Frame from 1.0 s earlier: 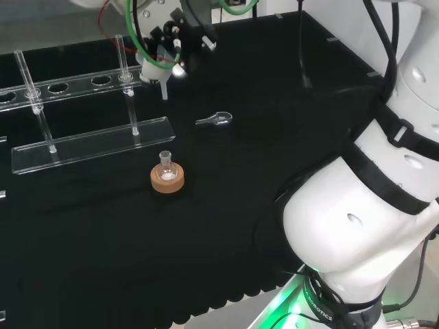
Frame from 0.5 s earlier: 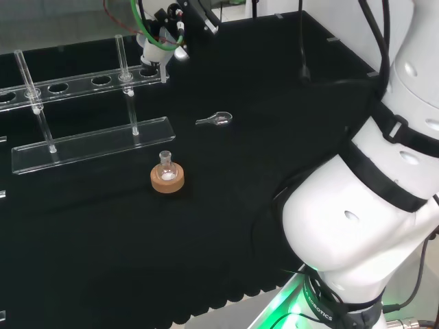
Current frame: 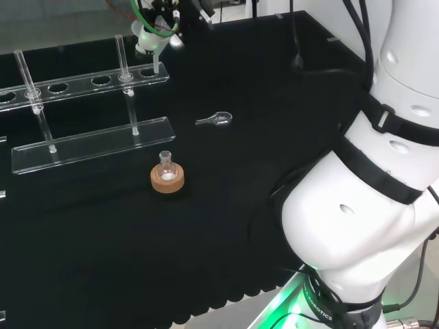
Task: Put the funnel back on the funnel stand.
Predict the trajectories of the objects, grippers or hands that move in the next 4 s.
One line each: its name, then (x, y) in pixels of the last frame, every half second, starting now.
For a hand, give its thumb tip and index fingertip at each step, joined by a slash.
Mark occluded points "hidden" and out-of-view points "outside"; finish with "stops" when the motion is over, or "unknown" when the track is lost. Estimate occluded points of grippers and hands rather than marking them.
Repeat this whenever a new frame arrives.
translucent plastic funnel: (152, 42) (147, 36) (152, 32) (151, 40) (150, 52) (148, 65) stops
five-fingered robot hand: (141, 53)/(163, 32) (136, 49)/(158, 27) (141, 45)/(163, 23) (141, 52)/(162, 31) (140, 63)/(160, 42) (137, 72)/(159, 50) (134, 73)/(160, 49) (145, 56)/(174, 36) (165, 45)/(194, 30)

